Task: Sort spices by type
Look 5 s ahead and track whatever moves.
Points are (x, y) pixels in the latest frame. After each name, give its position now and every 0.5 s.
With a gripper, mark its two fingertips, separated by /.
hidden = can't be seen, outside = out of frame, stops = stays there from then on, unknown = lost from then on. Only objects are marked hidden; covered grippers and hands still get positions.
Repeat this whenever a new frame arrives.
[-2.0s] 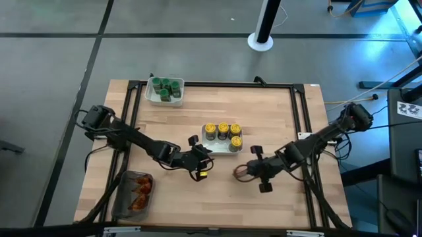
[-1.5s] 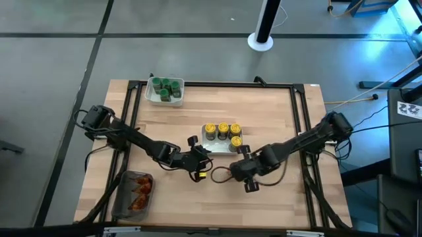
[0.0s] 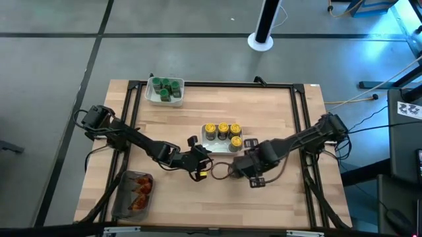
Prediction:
brown spice packet: (236, 171) (236, 171) (236, 171) (236, 171) (236, 171) (236, 171) (235, 172) (226, 174) (205, 182) (179, 192) (156, 197)
robot's left gripper: (212, 153)/(213, 159) (217, 154)/(219, 165) (223, 153)/(225, 164) (234, 156)/(236, 167) (235, 165)/(235, 176) (237, 168)/(237, 174) (236, 168)/(236, 168) (227, 172)/(227, 172) (206, 182)/(206, 182) (180, 196)/(180, 196) (153, 202)/(153, 202)
robot's right gripper: (249, 171)/(248, 162) (270, 163)/(270, 155) (266, 162)/(267, 155) (260, 159)/(262, 151) (259, 158)/(261, 151) (259, 158)/(261, 151) (259, 157)/(261, 149) (259, 155)/(261, 148) stops

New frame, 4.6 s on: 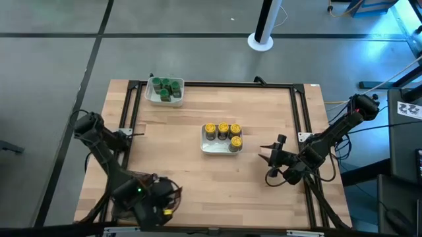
brown spice packet: (173, 194) (156, 197) hidden hidden hidden hidden (136, 210) stops
robot's left gripper: (175, 198)/(175, 198) (148, 203)/(148, 203) (141, 200)/(141, 200) (143, 206)/(143, 206) (142, 206)/(143, 207) (140, 201)/(144, 206) (167, 179)/(170, 185) (199, 156)/(199, 163) (208, 146)/(208, 146) (207, 138)/(207, 138) (198, 135)/(198, 135)
robot's right gripper: (259, 154)/(261, 147) (258, 153)/(260, 146) (258, 155)/(260, 147) (258, 155)/(260, 147) (258, 155)/(260, 147) (258, 155)/(260, 148) (258, 157)/(259, 149) (257, 160)/(258, 152) (260, 153)/(260, 151) (265, 148)/(265, 147) (266, 144)/(266, 144)

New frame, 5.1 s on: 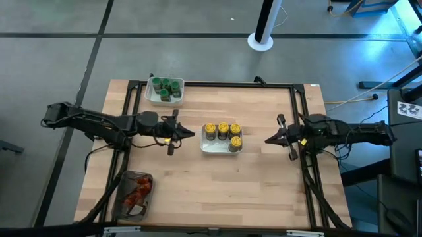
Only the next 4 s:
robot's left gripper: (196, 135)/(196, 135) (183, 128)/(183, 129) (176, 125)/(176, 125) (171, 125)/(171, 125) (166, 124)/(166, 124) stops
robot's right gripper: (265, 143)/(265, 143) (261, 141)/(261, 141) (264, 138)/(264, 138) (264, 133)/(264, 133) stops

